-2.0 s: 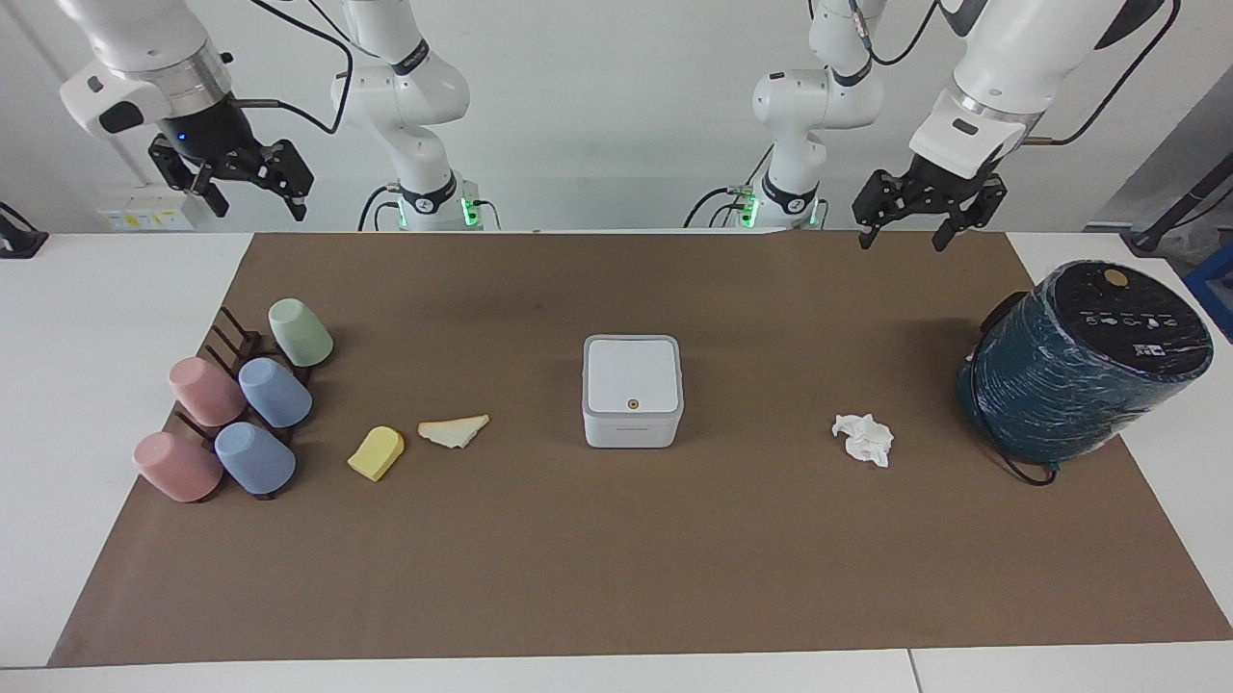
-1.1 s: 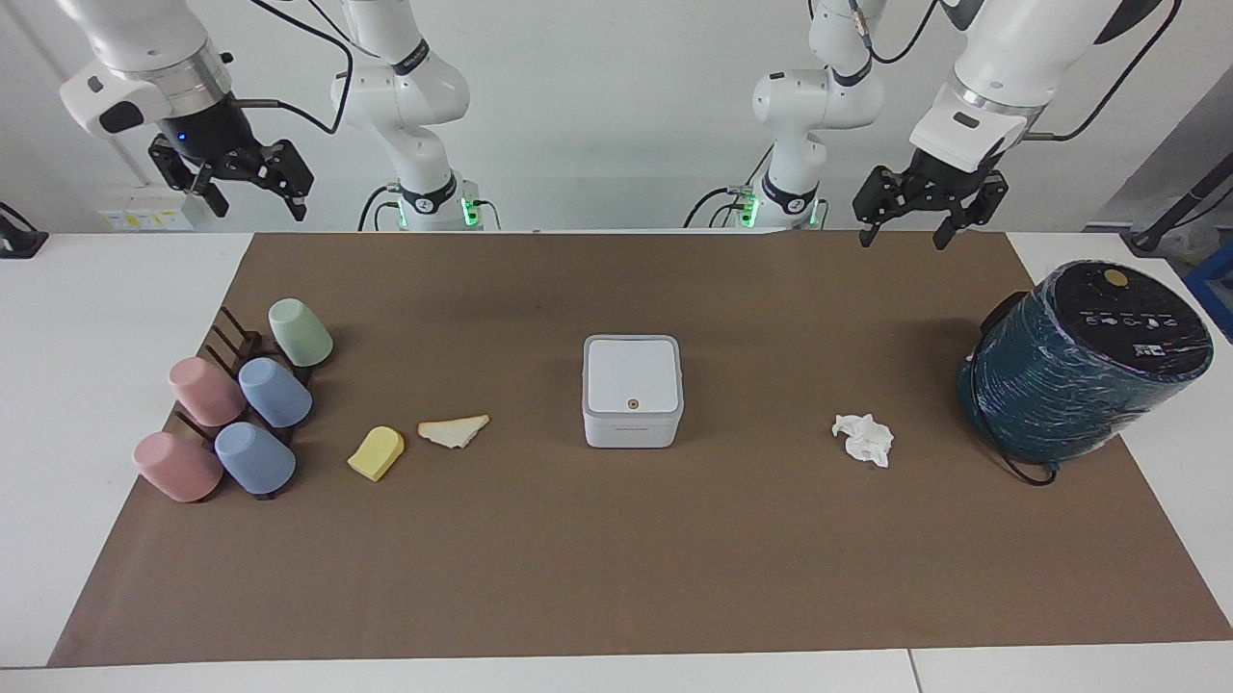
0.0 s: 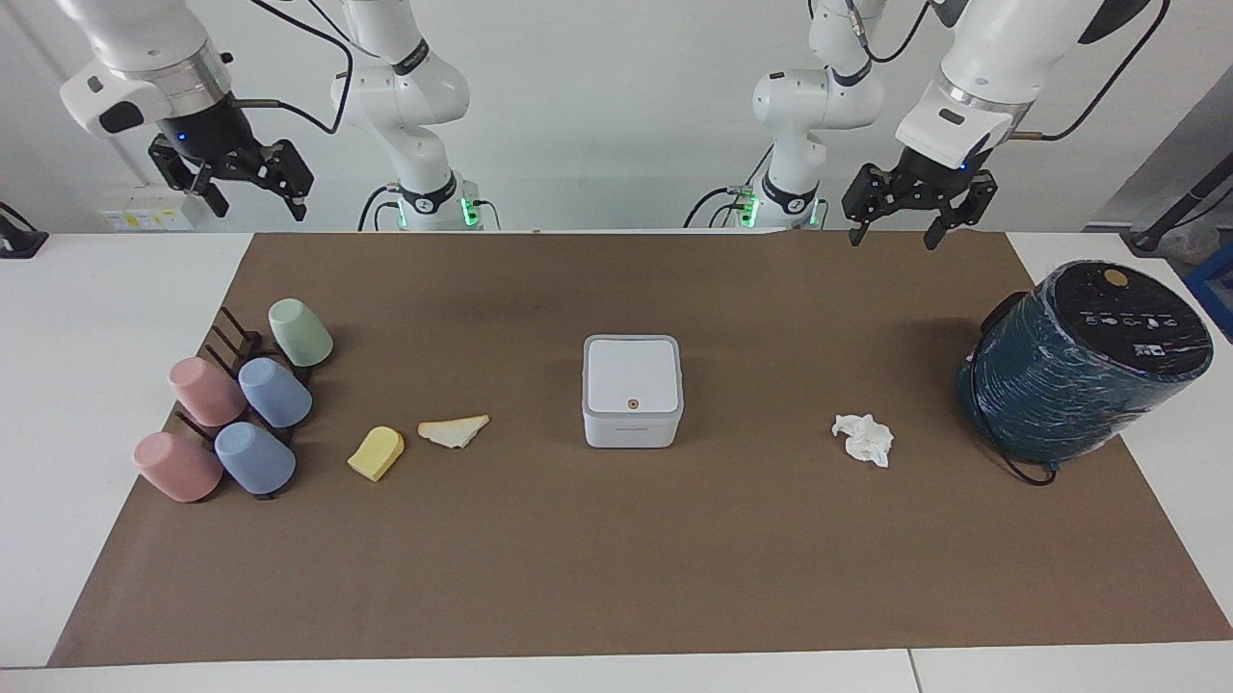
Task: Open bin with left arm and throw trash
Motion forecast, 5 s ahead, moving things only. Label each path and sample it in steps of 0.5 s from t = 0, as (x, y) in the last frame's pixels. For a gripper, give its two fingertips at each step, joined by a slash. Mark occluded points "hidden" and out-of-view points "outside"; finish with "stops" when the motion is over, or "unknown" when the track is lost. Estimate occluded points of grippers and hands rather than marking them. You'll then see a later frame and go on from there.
robot's left gripper: (858, 240)/(928, 243) (859, 241)/(929, 244) (859, 241)/(929, 244) (858, 242)/(927, 245) (845, 252)/(890, 254) (789, 278)/(790, 278) (722, 316)/(723, 316) (683, 368)/(684, 368) (652, 392)/(652, 392) (636, 407)/(636, 407) (633, 408)/(633, 408)
robot's right gripper: (225, 212)/(298, 215) (225, 212)/(298, 215) (225, 211)/(298, 215) (225, 211)/(298, 215) (225, 211)/(298, 215) (222, 212)/(294, 216) (240, 279)/(312, 283) (335, 370)/(401, 369) (381, 417)/(437, 392) (401, 433)/(445, 398) (417, 440)/(455, 404)

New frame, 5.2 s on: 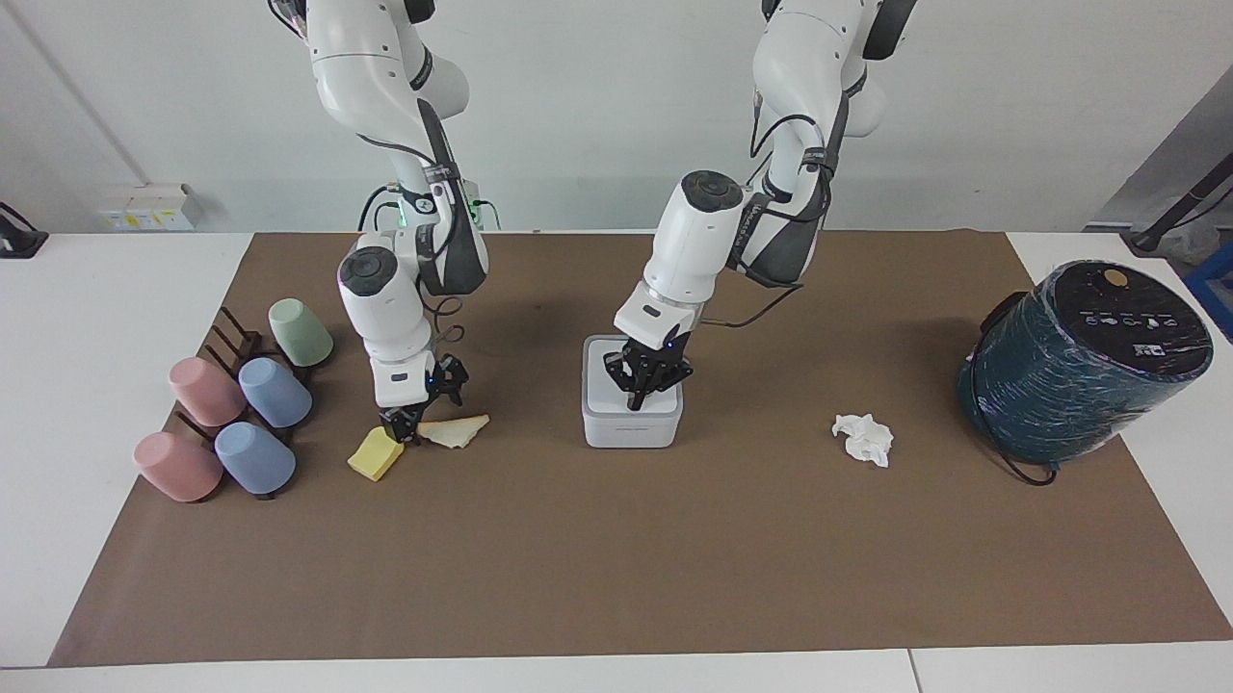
white bread scrap: (453, 431) (453, 431) (463, 435) (481, 441) (473, 428) (501, 409) (566, 391) (619, 375) (635, 372) (631, 377) (610, 389)
crumpled white tissue: (863, 439) (863, 439) (863, 439) (863, 439) (863, 439) (864, 439) (866, 440) (868, 440) (871, 439) (873, 437) (824, 415)
robot's left gripper: (633, 408)/(633, 408) (641, 386)/(642, 386) (668, 339)/(669, 339) (721, 344)/(721, 344) (809, 394)/(828, 392) (842, 419)/(881, 416) (841, 440)/(879, 438) (841, 436)/(878, 434) (855, 438)/(860, 438) (863, 435)/(868, 435) (822, 413)/(826, 412)
robot's right gripper: (417, 442)/(456, 406) (422, 443)/(453, 414) (434, 440)/(454, 423) (460, 433)/(470, 427) (453, 410)/(459, 408) (487, 389)/(492, 388) (563, 365)/(568, 364) (612, 354)/(617, 352) (622, 353)/(627, 351) (617, 356)/(639, 349) (597, 358)/(650, 340)

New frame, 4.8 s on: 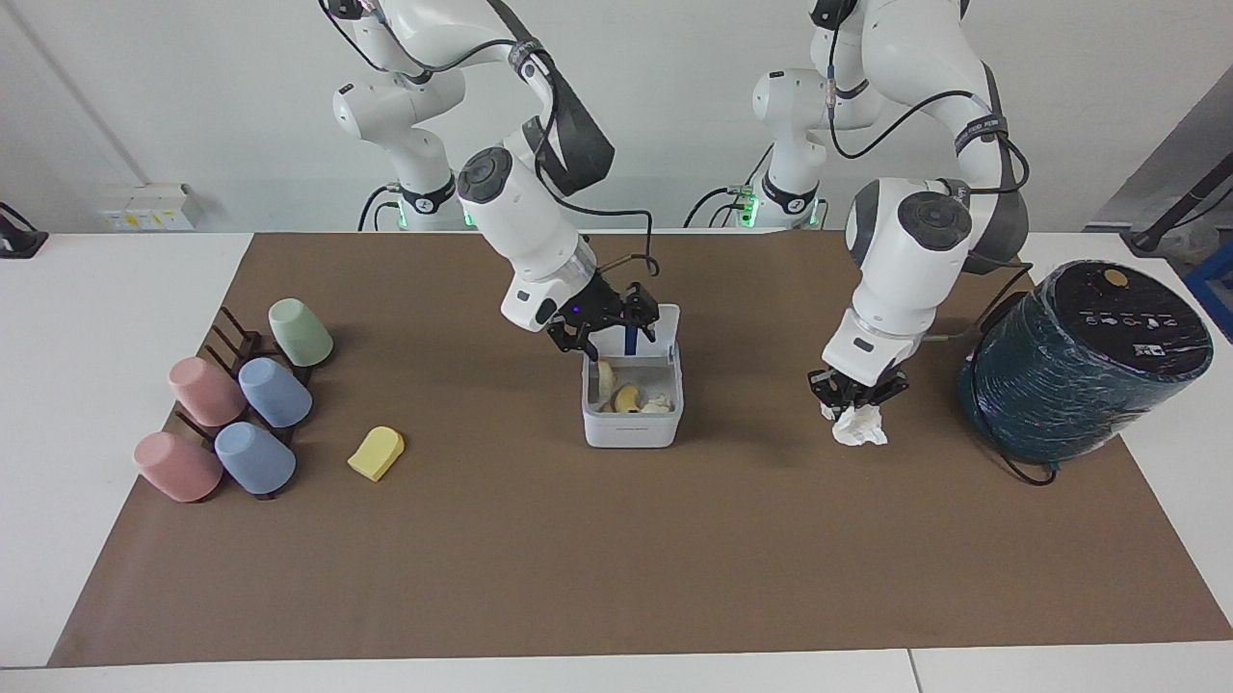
crumpled white tissue: (855, 423) (752, 396) (676, 379) (642, 383) stops
yellow sponge piece: (376, 452) (376, 452) (376, 452) (376, 452) (376, 453) (375, 455) (375, 456) (381, 454) (450, 426) (573, 392) (620, 379)
robot's left gripper: (842, 420)/(847, 420) (737, 393)/(742, 393) (656, 375)/(661, 375) (619, 371)/(649, 370) (623, 358)/(668, 355) (758, 331)/(804, 327) (888, 269)/(939, 269) (892, 267)/(946, 267) (887, 279)/(947, 279) stops
robot's right gripper: (599, 357)/(650, 340) (546, 381)/(603, 365) (410, 412)/(473, 405) (346, 426)/(410, 426) (339, 453)/(399, 455) (350, 455)/(406, 457) (366, 454)/(397, 455) (380, 449)/(387, 449) (451, 416)/(458, 416) (577, 382)/(584, 382) (625, 369)/(631, 370)

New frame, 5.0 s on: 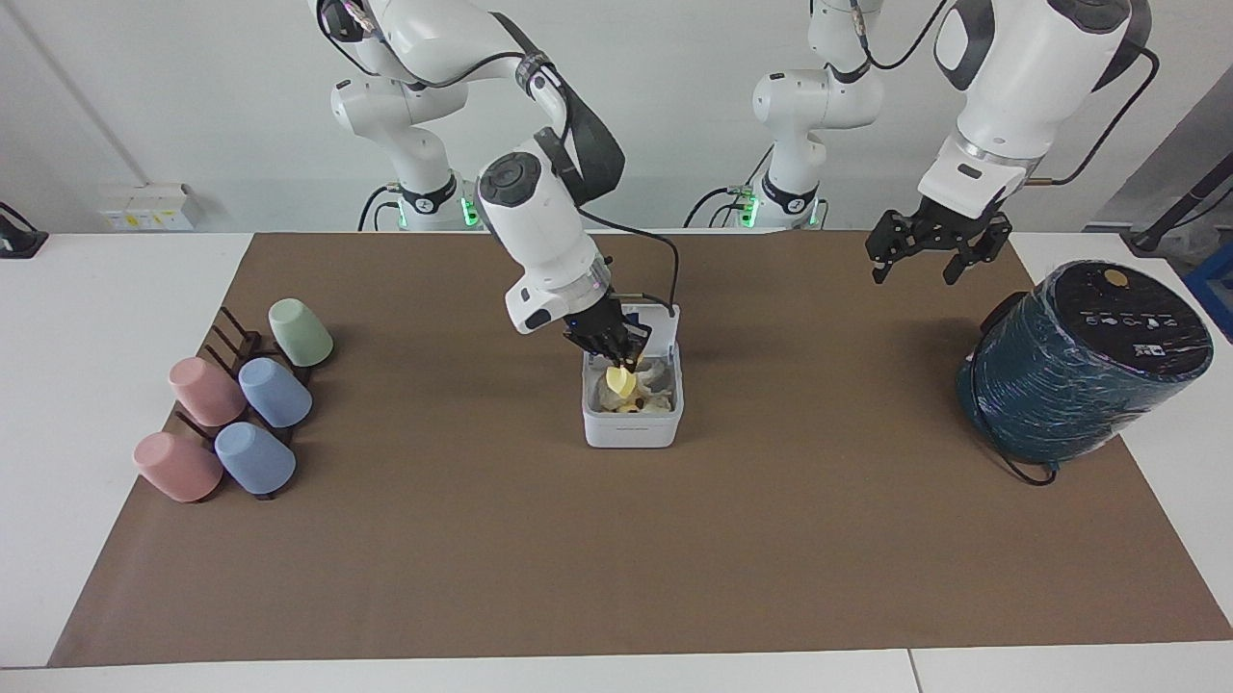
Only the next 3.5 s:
yellow sponge piece: (620, 379) (634, 384) (648, 393) stops
robot's right gripper: (625, 369)/(631, 370) (620, 369)/(640, 372) (605, 364)/(654, 372) (510, 395)/(568, 402) (361, 368)/(427, 377) (284, 291)/(353, 302) (221, 239)/(293, 248) (243, 225)/(313, 233)

